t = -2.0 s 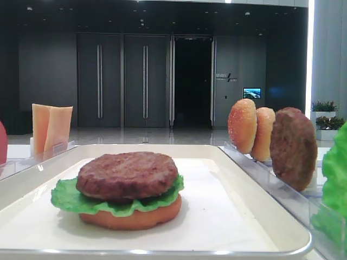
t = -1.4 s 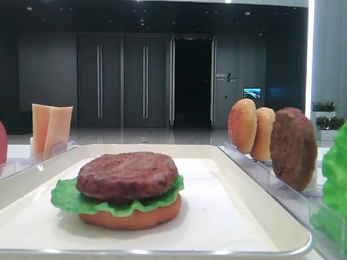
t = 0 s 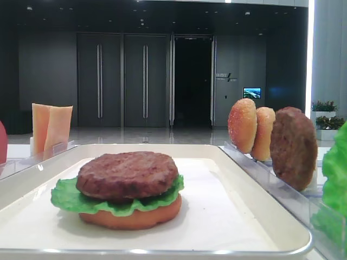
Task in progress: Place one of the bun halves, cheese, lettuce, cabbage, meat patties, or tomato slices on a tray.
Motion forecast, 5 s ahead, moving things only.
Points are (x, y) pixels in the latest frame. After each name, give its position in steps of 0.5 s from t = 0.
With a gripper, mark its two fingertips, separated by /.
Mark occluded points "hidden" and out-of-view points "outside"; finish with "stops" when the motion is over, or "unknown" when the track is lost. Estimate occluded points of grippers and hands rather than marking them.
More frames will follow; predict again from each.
orange cheese slice: (57, 132) (57, 132) (57, 132) (57, 132) (57, 132) (57, 132) (57, 132) (57, 132) (57, 132) (59, 131) (59, 119)
robot's left gripper: outside outside outside outside/(9, 70) (31, 77)/(58, 76) (51, 89)/(78, 89) (57, 105)/(84, 106) (55, 119)/(82, 120) (54, 125)/(79, 127) (64, 126)/(67, 126) (63, 120)/(65, 120)

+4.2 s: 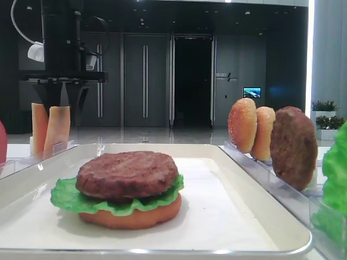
orange cheese slice: (57, 132) (60, 131) (59, 111) (53, 74) (51, 38) (43, 32) (53, 57) (86, 73) (122, 86) (144, 105) (145, 122)
robot's left gripper: (57, 126)/(75, 127) (64, 126)/(66, 126) (60, 104)/(62, 104) (51, 67)/(53, 67) (48, 36)/(50, 36) (35, 14)/(37, 14) (48, 53)/(50, 52) (86, 65)/(89, 63) (129, 69)/(132, 67) (140, 93)/(143, 91) (146, 109)/(149, 107)

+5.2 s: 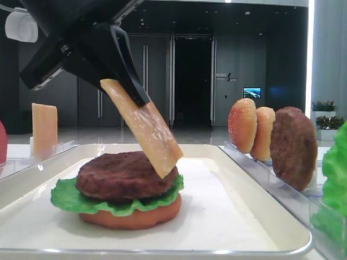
orange cheese slice: (143, 127) (137, 129) (131, 132) (127, 138) (124, 159) stops
robot's left gripper: (144, 112)/(147, 110) (138, 115)/(141, 113) (128, 122)/(139, 114) (115, 130)/(149, 107) (84, 144)/(132, 119) (55, 125)/(103, 106) (21, 78)/(64, 67) (23, 64)/(66, 55) (13, 65)/(54, 59) outside/(22, 65) outside

